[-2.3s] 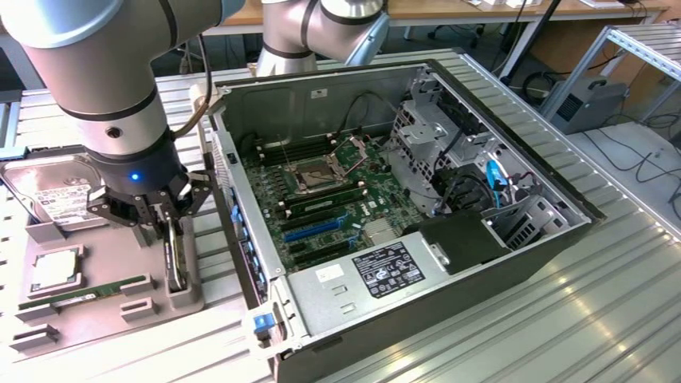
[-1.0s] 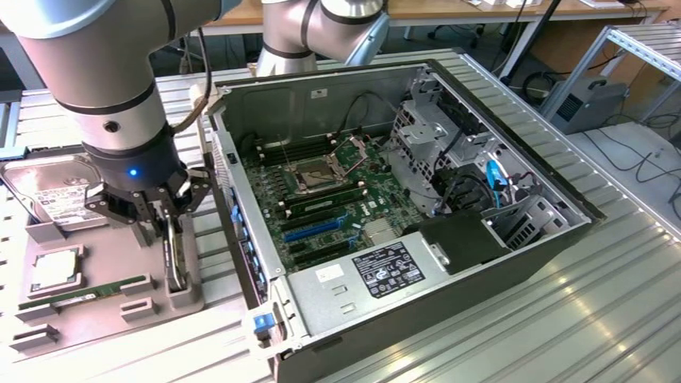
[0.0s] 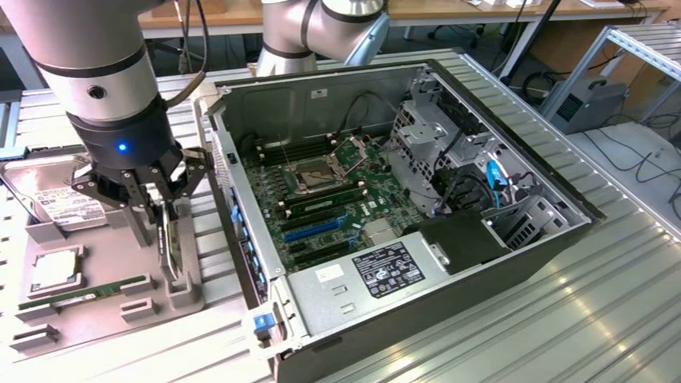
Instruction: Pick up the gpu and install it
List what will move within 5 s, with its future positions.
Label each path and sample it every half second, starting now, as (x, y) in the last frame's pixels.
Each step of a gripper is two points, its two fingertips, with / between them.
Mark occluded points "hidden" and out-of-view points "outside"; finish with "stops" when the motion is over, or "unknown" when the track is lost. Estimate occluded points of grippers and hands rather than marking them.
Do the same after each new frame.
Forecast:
graphics card: (169, 236) (168, 235) (168, 233) (167, 232) (166, 231) (166, 229) (166, 228) (165, 227) stops
gripper: (238, 198)/(225, 199) (238, 196)/(225, 197) (237, 195)/(225, 196) (237, 193)/(225, 194) (237, 191)/(224, 192) (237, 189)/(224, 190) (236, 187)/(223, 189) (236, 186)/(223, 187) (236, 184)/(223, 185) stops

